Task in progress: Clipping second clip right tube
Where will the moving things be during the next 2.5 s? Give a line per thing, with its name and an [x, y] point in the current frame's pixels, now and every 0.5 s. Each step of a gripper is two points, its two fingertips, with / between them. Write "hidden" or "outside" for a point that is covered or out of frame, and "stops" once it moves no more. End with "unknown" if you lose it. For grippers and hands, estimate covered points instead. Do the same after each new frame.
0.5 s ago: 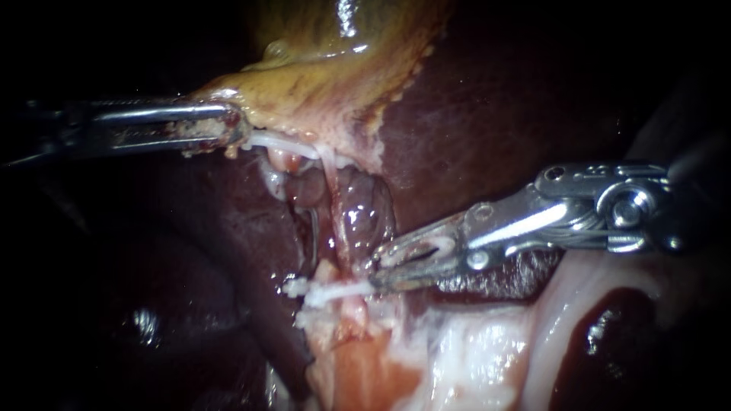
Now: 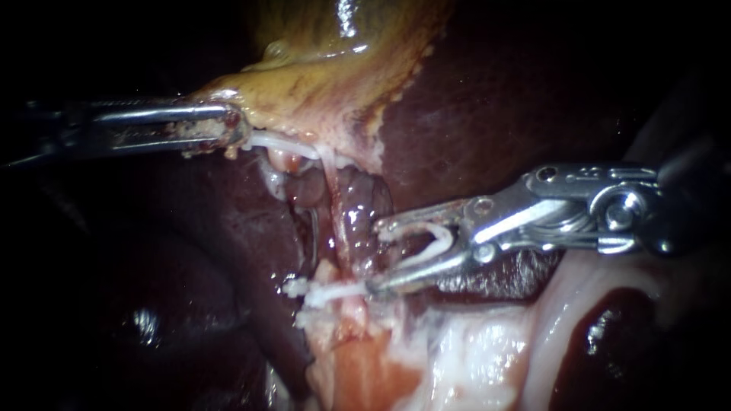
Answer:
white surgical clip: [417, 249] [382, 251] [347, 253] [338, 272] [333, 293] [329, 290]
right gripper: [377, 225]/[363, 290] [344, 228]/[331, 291] [312, 232]/[299, 291] [297, 250]/[289, 312] [290, 271]/[284, 337] [282, 284]/[281, 315]

